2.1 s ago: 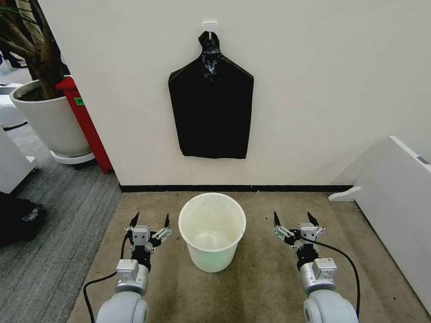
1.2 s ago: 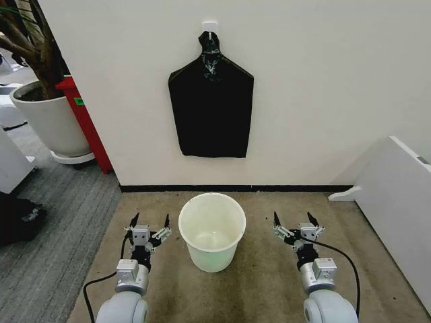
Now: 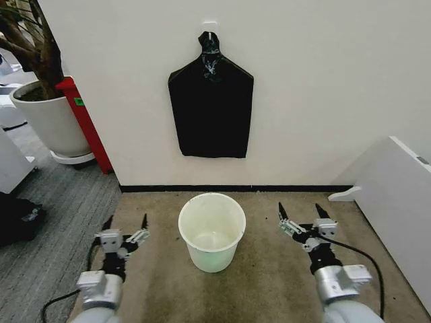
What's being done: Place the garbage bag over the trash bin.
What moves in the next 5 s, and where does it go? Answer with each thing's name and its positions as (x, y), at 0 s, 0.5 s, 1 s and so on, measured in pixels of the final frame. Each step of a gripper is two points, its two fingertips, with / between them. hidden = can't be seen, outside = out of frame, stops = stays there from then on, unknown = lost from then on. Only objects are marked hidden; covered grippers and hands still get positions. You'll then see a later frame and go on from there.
robot's left gripper: (107, 218)/(139, 215) (74, 220)/(113, 215) (80, 225)/(119, 221) (83, 230)/(120, 226) (81, 232)/(118, 228) (72, 240)/(111, 235) (63, 242)/(104, 237) stops
robot's right gripper: (314, 201)/(283, 201) (312, 198)/(283, 197) (303, 177)/(282, 168) (259, 151)/(248, 138) (232, 107)/(222, 89) (215, 83)/(209, 58) (222, 77)/(217, 51) (222, 78)/(217, 52) (218, 76)/(214, 48) (219, 70)/(213, 42) (216, 67)/(212, 48)

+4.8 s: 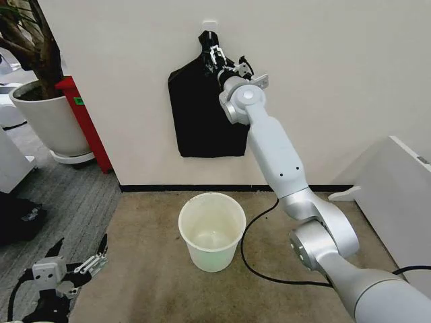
robot's right gripper: (217, 69)/(211, 45) (214, 62)/(212, 53) (216, 56)/(215, 56) (209, 71)/(209, 71) (191, 88)/(191, 88) (202, 121)/(202, 121) (208, 71)/(207, 67) (227, 81)/(224, 63) (222, 83)/(217, 54) (220, 77)/(214, 48) (211, 72)/(192, 51)

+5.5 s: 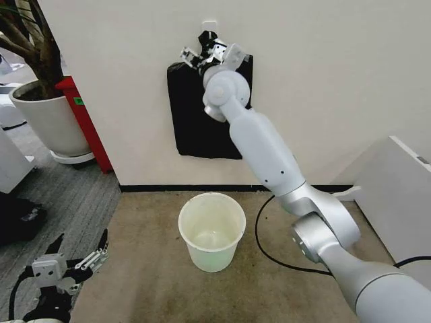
robot's left gripper: (62, 236)/(103, 231) (62, 236)/(104, 231) (62, 236)/(104, 231) (62, 235)/(104, 231) (63, 235)/(104, 230) (63, 235)/(104, 230) (63, 234)/(105, 229) (64, 233)/(105, 229) (64, 233)/(105, 229) (66, 228)/(107, 224) (72, 207)/(111, 207)
robot's right gripper: (214, 63)/(190, 47) (223, 66)/(202, 49) (218, 70)/(204, 58) (211, 70)/(208, 67) (212, 75)/(212, 74) (195, 114)/(195, 114) (202, 145)/(202, 145) (206, 167)/(206, 167) (206, 142)/(206, 142) (205, 144)/(205, 144) (204, 145)/(204, 145)

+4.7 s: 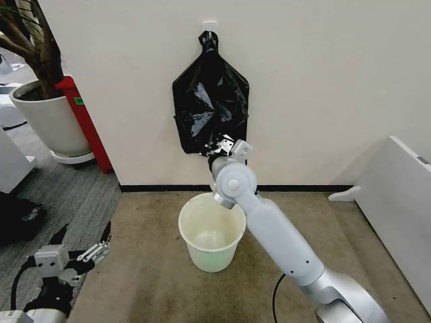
robot's left gripper: (66, 225)/(107, 223) (76, 190)/(115, 193) (85, 162)/(124, 168) (100, 150)/(135, 156) (114, 134)/(146, 141) (117, 116)/(148, 125) (115, 108)/(145, 119) (143, 98)/(171, 109) (176, 99)/(201, 111) (182, 103)/(205, 117) (181, 99)/(204, 112)
robot's right gripper: (206, 146)/(205, 146) (203, 146)/(203, 146) (204, 144)/(204, 143) (205, 142)/(205, 142) (204, 141)/(204, 141) (203, 141)/(203, 141) (201, 141)/(201, 141) (202, 138)/(202, 138) stops

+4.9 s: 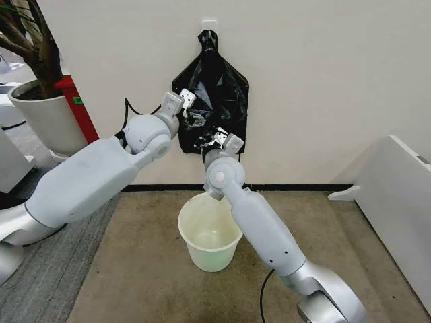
robot's left gripper: (181, 99)/(204, 113) (189, 100)/(212, 115) (190, 103)/(212, 118) (173, 96)/(197, 110) (167, 91)/(188, 102) (173, 97)/(182, 101) (176, 98)/(176, 98) (184, 91)/(184, 91) (182, 88)/(182, 88) stops
robot's right gripper: (201, 137)/(201, 137) (202, 136)/(202, 136) (203, 136)/(203, 136) (204, 138)/(204, 138) (205, 140)/(205, 140) (207, 138)/(207, 138) (210, 136)/(210, 136) (219, 140)/(212, 138) (246, 128)/(225, 126) (224, 94)/(198, 86) (215, 99)/(196, 81)

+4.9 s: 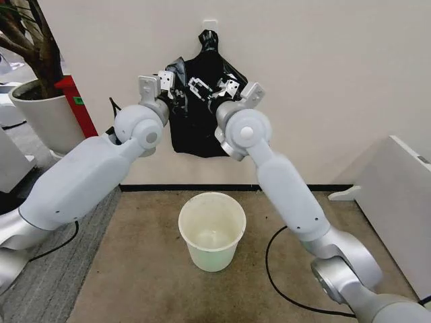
black plastic garbage bag: (207, 102) (206, 102) (205, 102) (204, 102) (203, 102) (203, 102) (203, 102) (203, 102) (204, 102) (199, 101) (197, 100)
robot's left gripper: (180, 88)/(180, 88) (177, 87)/(177, 87) (173, 85)/(173, 85) (171, 84)/(172, 84) (174, 85)/(174, 85) (174, 84)/(174, 84) (174, 84)/(174, 84) (175, 85)/(175, 85) (170, 83)/(170, 83) (155, 82)/(156, 82) (146, 93)/(147, 93)
robot's right gripper: (214, 98)/(194, 79) (216, 93)/(201, 80) (211, 90)/(191, 76) (214, 95)/(195, 82) (218, 96)/(200, 84) (218, 98)/(199, 87) (215, 98)/(196, 87) (218, 98)/(204, 90) (218, 96)/(216, 95) (225, 89)/(225, 89) (238, 99)/(238, 99)

